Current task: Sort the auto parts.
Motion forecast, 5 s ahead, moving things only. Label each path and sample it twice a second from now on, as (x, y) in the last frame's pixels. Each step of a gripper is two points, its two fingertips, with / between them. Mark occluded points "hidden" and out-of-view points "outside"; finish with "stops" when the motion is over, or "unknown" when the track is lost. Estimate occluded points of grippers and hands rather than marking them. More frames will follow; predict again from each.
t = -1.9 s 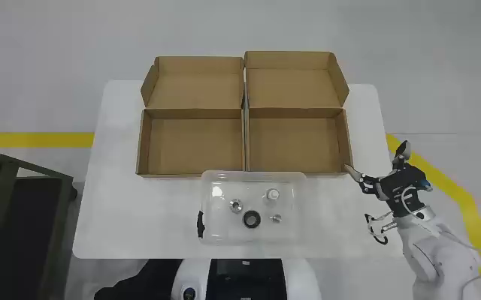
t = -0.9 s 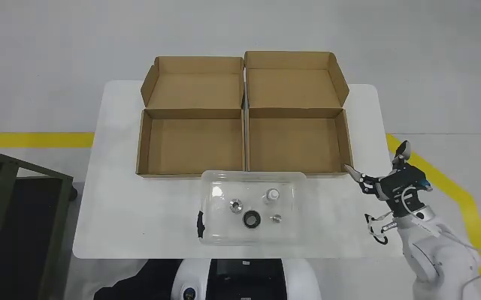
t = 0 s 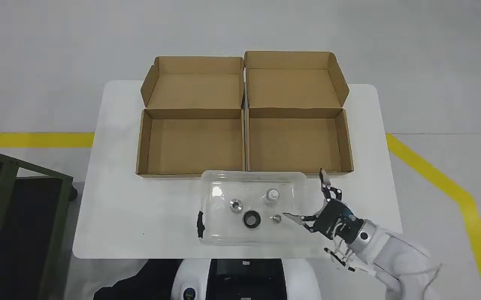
white plastic bottle: (271, 196) (271, 196) (271, 196) (271, 196) (271, 196) (269, 191) (269, 175) (269, 157) (263, 155) (264, 148) (266, 140)
robot's right gripper: (282, 216)/(315, 170) (263, 227)/(288, 179) (258, 225)/(281, 178) (262, 210)/(274, 185) (263, 202)/(270, 188) (263, 197)/(270, 182) (262, 179)/(270, 164) (267, 157)/(277, 141) (256, 158)/(265, 143) (258, 147)/(269, 135) (256, 140)/(267, 130)

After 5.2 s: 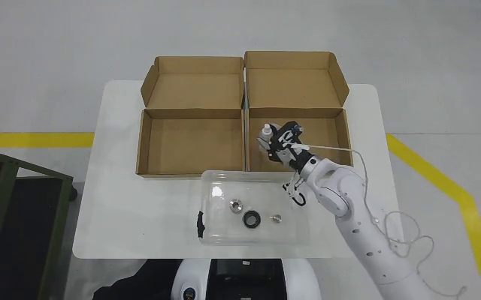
white plastic bottle: (265, 138) (267, 145) (268, 149) stops
small yellowish vial with silver cap: (276, 219) (276, 219) (276, 219) (276, 219) (276, 219) (276, 219) hidden hidden (276, 219) (275, 216) (269, 201)
robot's right gripper: (258, 138)/(268, 129) (255, 143)/(267, 131) (255, 154)/(288, 118) (260, 188)/(288, 138) (270, 228)/(285, 174) (272, 235)/(280, 184) (272, 232)/(276, 191) (274, 228)/(274, 199) (275, 226)/(273, 204) (273, 217)/(272, 212) (270, 203)/(270, 197)

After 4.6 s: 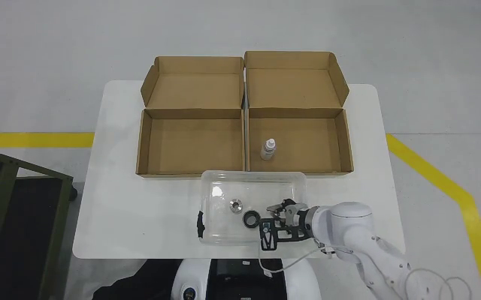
small yellowish vial with silver cap: (275, 215) (268, 197) (263, 180) (264, 165) (286, 149) (300, 136) (287, 145) (283, 150) (293, 151) (291, 150) hidden
robot's right gripper: (272, 215)/(272, 210) (267, 199)/(268, 193) (258, 181)/(261, 175) (263, 168)/(266, 161) (286, 153)/(290, 145) (301, 141)/(304, 132) (281, 146)/(285, 139) (282, 158)/(285, 152) (288, 153)/(291, 148) stops

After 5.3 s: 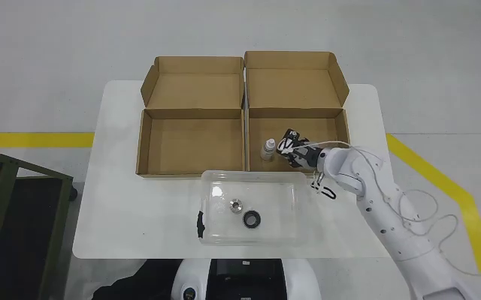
black cylindrical sleeve: (252, 219) (252, 219) (252, 219) (252, 219) (252, 219) (252, 219) (252, 219) (252, 219) (249, 216) (250, 208) (249, 195)
robot's right gripper: (279, 153)/(285, 142) (278, 160)/(298, 125) (276, 182)/(300, 134) (266, 218)/(282, 165) (261, 238)/(270, 185) (257, 238)/(264, 187) (251, 237)/(258, 188) (247, 237)/(252, 196) (244, 226)/(247, 205) (245, 219)/(248, 196) (242, 206)/(248, 182)

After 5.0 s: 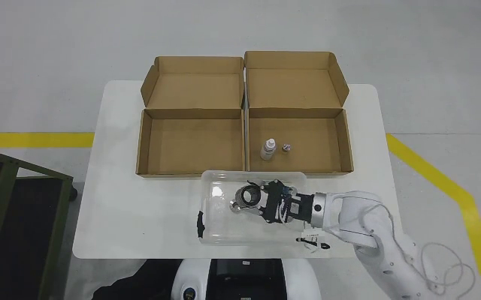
black cylindrical sleeve: (249, 196) (255, 169) (267, 156) (275, 151) (260, 162) (237, 172) (223, 165) (217, 151) stops
robot's right gripper: (242, 208)/(248, 183) (246, 182)/(254, 155) (257, 170)/(268, 138) (265, 168)/(277, 132) (251, 177)/(262, 144) (226, 189)/(233, 161) (215, 177)/(222, 154) (211, 161)/(218, 141) (212, 159)/(220, 140) (213, 162)/(220, 142) (210, 164)/(226, 125)

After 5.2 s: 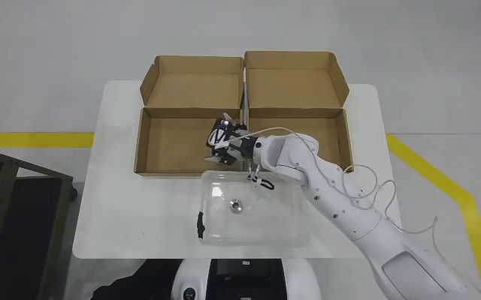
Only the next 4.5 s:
silver metal fitting: (236, 205) (236, 205) (236, 205) (236, 205) (236, 205) (236, 205) (234, 203) (232, 199) (237, 183) (252, 163)
robot's right gripper: (206, 162)/(225, 117) (212, 183)/(230, 129) (226, 219)/(238, 164) (233, 236)/(242, 183) (230, 230)/(236, 191) (228, 219)/(232, 195) (226, 212)/(228, 199) (224, 205)/(227, 190) (227, 190)/(232, 173) (243, 168)/(250, 151)

